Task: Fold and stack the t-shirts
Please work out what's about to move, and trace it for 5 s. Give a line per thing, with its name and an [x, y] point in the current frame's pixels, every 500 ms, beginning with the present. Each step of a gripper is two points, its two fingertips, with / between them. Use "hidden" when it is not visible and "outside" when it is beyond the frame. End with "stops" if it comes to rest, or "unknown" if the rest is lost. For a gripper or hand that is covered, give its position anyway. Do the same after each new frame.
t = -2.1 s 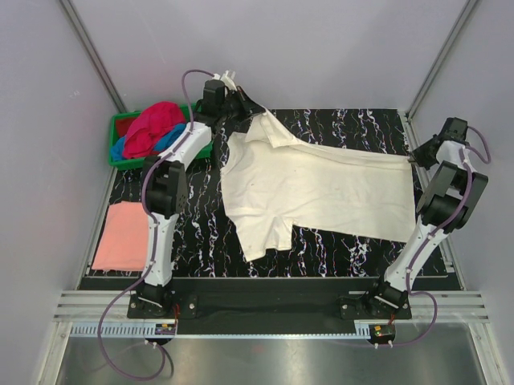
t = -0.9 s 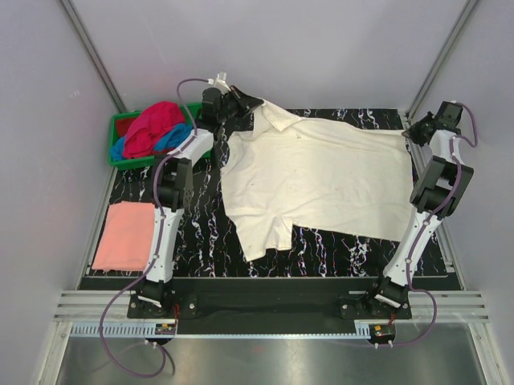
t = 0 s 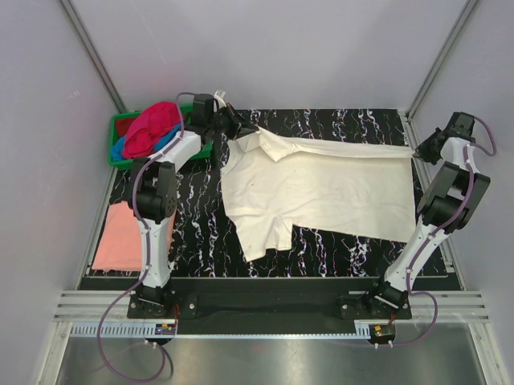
robot's left gripper: [257, 128]/[257, 128] [246, 146]/[246, 146] [244, 147]/[244, 147] [245, 144]/[245, 144] [244, 161]/[244, 161] [244, 160]/[244, 160] [243, 163]/[244, 162] [222, 133]/[234, 126] [227, 147]/[235, 142] [231, 162]/[244, 156] [242, 177]/[250, 173]
robot's right gripper: [416, 156]/[416, 156] [415, 170]/[415, 170] [413, 177]/[413, 177] [412, 183]/[412, 183] [412, 185]/[412, 185] [412, 185]/[412, 185] [413, 185]/[415, 187] [375, 147]/[380, 152] [338, 142]/[344, 147] [277, 161]/[287, 167] [261, 166]/[270, 171]

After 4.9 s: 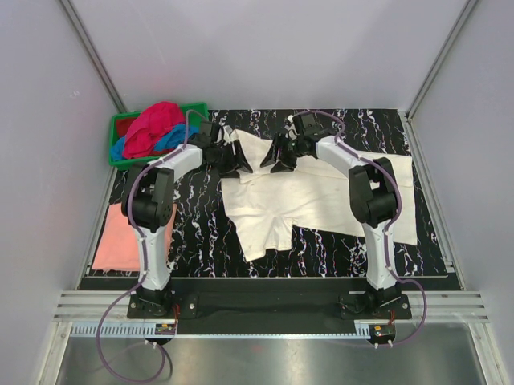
robot's left gripper: [240, 176]/[251, 171] [255, 163]/[255, 163] [262, 144]/[262, 144] [261, 142]/[261, 142] [261, 142]/[261, 142] [262, 142]/[262, 142] [261, 142]/[261, 142] [256, 157]/[256, 157] [249, 174]/[249, 174] [246, 186]/[246, 186] [243, 186]/[243, 186]
robot's right gripper: [262, 166]/[271, 171] [265, 177]/[272, 181] [271, 172]/[274, 174] [273, 165]/[278, 169] [274, 169]/[279, 172] [274, 166]/[278, 169] [276, 166]/[276, 166] [278, 170]/[278, 170] [282, 179]/[282, 179] [281, 183]/[281, 183] [281, 183]/[281, 183]

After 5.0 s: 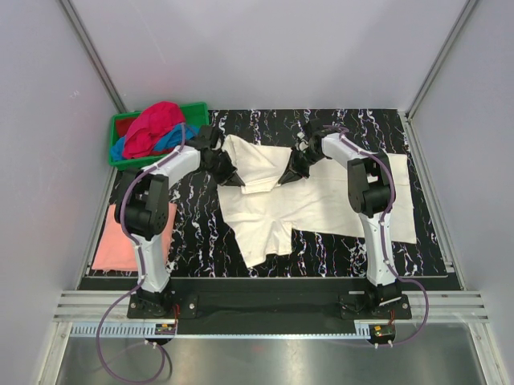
robot's left gripper: [243, 185]/[243, 185] [244, 186]/[244, 186] [242, 182]/[242, 182] [226, 187]/[244, 180] [211, 133]/[224, 129] [221, 143]/[230, 141] [222, 150]/[230, 149] [224, 153]/[228, 152] [223, 156]/[223, 156] [218, 149]/[227, 147] [227, 140]/[233, 138]
robot's right gripper: [281, 183]/[281, 183] [280, 185]/[280, 185] [280, 186]/[280, 186] [282, 187]/[282, 187] [281, 190]/[284, 191] [290, 170]/[297, 174] [320, 150]/[320, 150] [321, 155]/[321, 155] [325, 154]/[325, 154] [328, 151]/[329, 152] [355, 151]/[358, 153]

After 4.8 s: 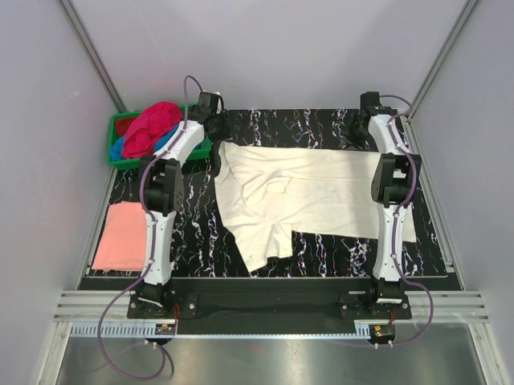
robot's left gripper: [226, 139]/[232, 138] [230, 145]/[236, 144] [232, 135]/[236, 133] [236, 122]/[246, 118] [238, 148]/[247, 143] [230, 176]/[239, 174] [227, 189]/[236, 187] [226, 190]/[236, 188] [224, 189]/[233, 187] [222, 189]/[232, 187] [234, 195]/[243, 191]
robot's right gripper: [342, 147]/[345, 149] [379, 158]/[381, 159] [378, 151]/[381, 153] [378, 139]/[386, 143] [331, 151]/[339, 157] [290, 173]/[295, 177] [288, 181]/[293, 185] [286, 181]/[289, 184] [285, 181]/[286, 182] [285, 185]/[285, 185] [289, 187]/[289, 187]

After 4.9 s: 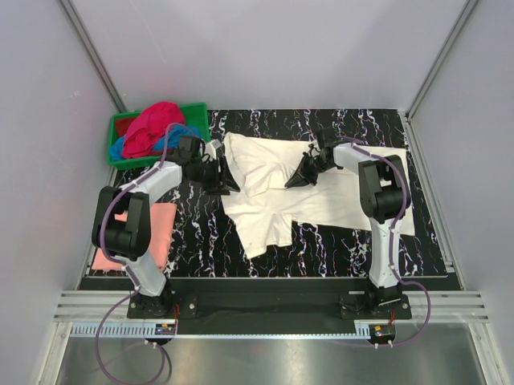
robot's left gripper: [230, 193]/[240, 190] [244, 198]/[253, 195] [238, 204]/[247, 202] [244, 240]/[254, 240] [243, 251]/[259, 251] [252, 256]/[253, 256] [250, 249]/[250, 249] [251, 241]/[251, 241] [253, 235]/[253, 235] [263, 204]/[263, 204] [253, 179]/[253, 179]
robot's right gripper: [287, 186]/[287, 186] [296, 189]/[296, 189] [319, 195]/[329, 200] [361, 212]/[372, 223] [373, 211]/[384, 222] [379, 212]/[389, 223] [407, 230]/[413, 242] [411, 231]/[415, 241] [415, 233]/[415, 233] [410, 231]/[410, 231] [419, 210]/[419, 210]

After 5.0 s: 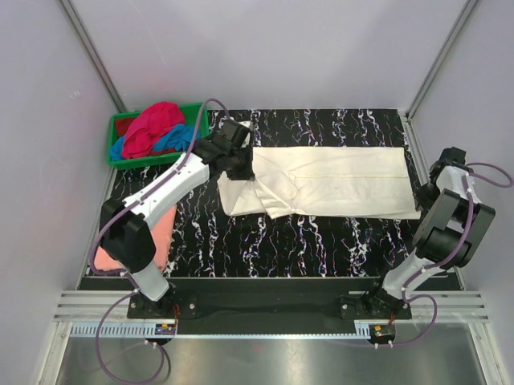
robot's left gripper: [253, 179]/[253, 179] [258, 164]/[258, 164] [257, 153]/[257, 153] [253, 151]/[253, 151] [253, 146]/[253, 146] [252, 150]/[252, 150] [249, 148]/[254, 146] [242, 153]/[250, 151] [242, 188]/[246, 187] [234, 198]/[237, 197] [233, 193]/[237, 192]
robot's right gripper: [419, 210]/[419, 210] [416, 190]/[416, 190] [415, 181]/[415, 181] [414, 177]/[414, 177] [413, 175]/[413, 175] [412, 173]/[412, 173] [407, 167]/[414, 173] [399, 156]/[410, 165] [325, 173]/[328, 175] [320, 194]/[320, 194] [297, 182]/[304, 186]

